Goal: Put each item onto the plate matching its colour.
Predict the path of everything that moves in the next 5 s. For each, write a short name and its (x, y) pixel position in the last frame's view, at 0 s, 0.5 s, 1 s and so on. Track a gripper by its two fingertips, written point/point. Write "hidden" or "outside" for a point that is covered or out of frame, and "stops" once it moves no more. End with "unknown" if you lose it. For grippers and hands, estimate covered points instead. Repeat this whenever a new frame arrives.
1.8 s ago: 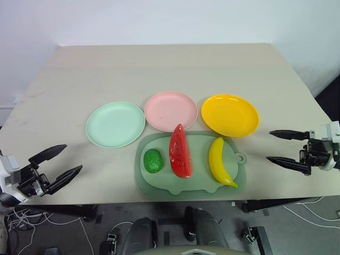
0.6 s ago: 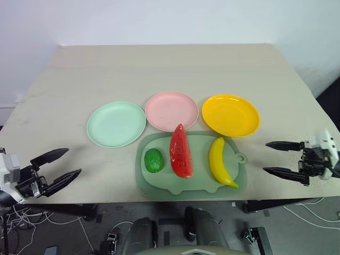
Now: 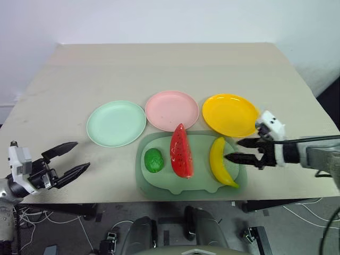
yellow banana: (218, 163) (218, 163) (219, 160) (226, 145) (239, 117) (234, 118) stops
red watermelon slice: (181, 153) (181, 153) (181, 153) (181, 153) (181, 153) (181, 153) (181, 153) (182, 159) (184, 161) (181, 115) (175, 103)
left gripper: (78, 142)/(90, 163) (86, 143)/(97, 163) (86, 141)/(98, 160) (86, 139)/(99, 158) (89, 137)/(100, 157) (89, 139)/(100, 158) (89, 139)/(100, 158) (89, 141)/(101, 161) stops
right gripper: (236, 142)/(224, 156) (223, 147)/(206, 155) (222, 150)/(209, 160) (225, 140)/(217, 148) (232, 114)/(228, 117) (237, 100)/(220, 108) (191, 119)/(178, 130) (188, 135)/(174, 149) (181, 151)/(172, 160) (176, 110)/(171, 115) (169, 100)/(165, 104)

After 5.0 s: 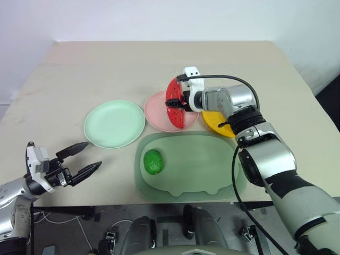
green lime: (154, 160) (154, 160) (154, 160) (154, 160) (154, 160) (154, 160) (155, 161) (157, 162) (137, 125) (120, 120) (112, 123)
left gripper: (89, 142)/(102, 161) (90, 137)/(103, 156) (97, 134)/(107, 157) (115, 134)/(118, 161) (144, 140)/(139, 166) (162, 145)/(154, 170) (165, 150)/(155, 174) (165, 153)/(156, 174) (142, 115)/(141, 135) (121, 111)/(126, 128) (112, 115)/(119, 131)
right gripper: (169, 100)/(165, 104) (201, 82)/(188, 90) (235, 108)/(228, 125) (262, 130)/(260, 153) (258, 130)/(255, 153) (258, 130)/(252, 152) (258, 128)/(251, 151) (257, 127)/(249, 149) (253, 127)/(246, 149) (248, 125)/(242, 148) (248, 127)/(243, 151)

